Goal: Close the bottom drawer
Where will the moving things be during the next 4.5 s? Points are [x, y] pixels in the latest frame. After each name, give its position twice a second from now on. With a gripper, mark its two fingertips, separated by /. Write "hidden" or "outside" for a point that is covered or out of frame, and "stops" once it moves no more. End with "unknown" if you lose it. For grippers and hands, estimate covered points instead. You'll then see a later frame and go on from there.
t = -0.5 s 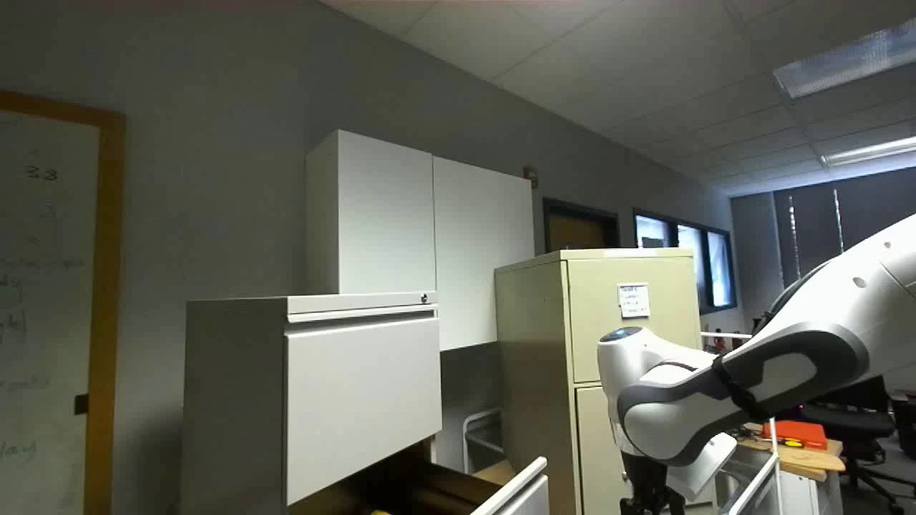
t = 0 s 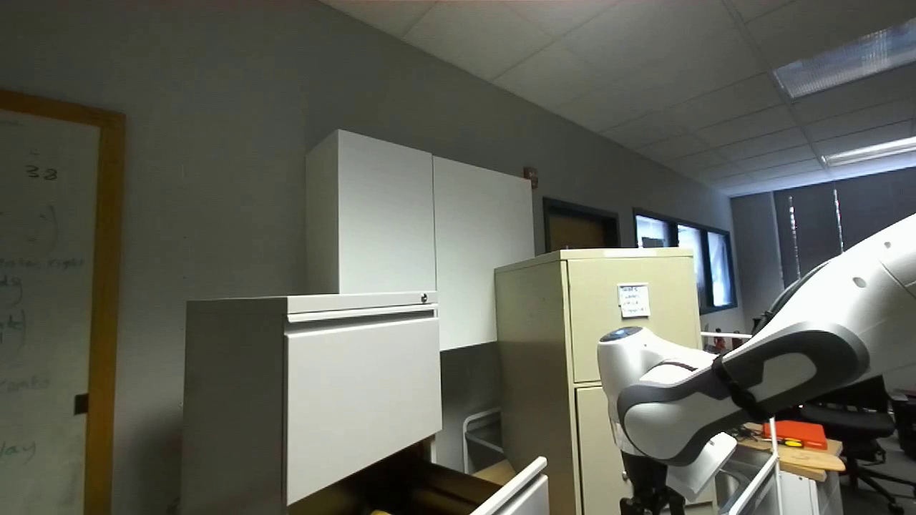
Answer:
gray filing cabinet drawer: [452, 495] [452, 495] [452, 495] [452, 495] [451, 495] [438, 493] [423, 492] [410, 490] [397, 489] [387, 488]
gripper: outside outside [653, 513]/outside [591, 499]/[583, 508] [545, 490]/[545, 490] [523, 497]/[523, 498] [496, 481]/[496, 481] [472, 463]/[472, 463] [450, 456]/[450, 456] [433, 451]/[433, 451]

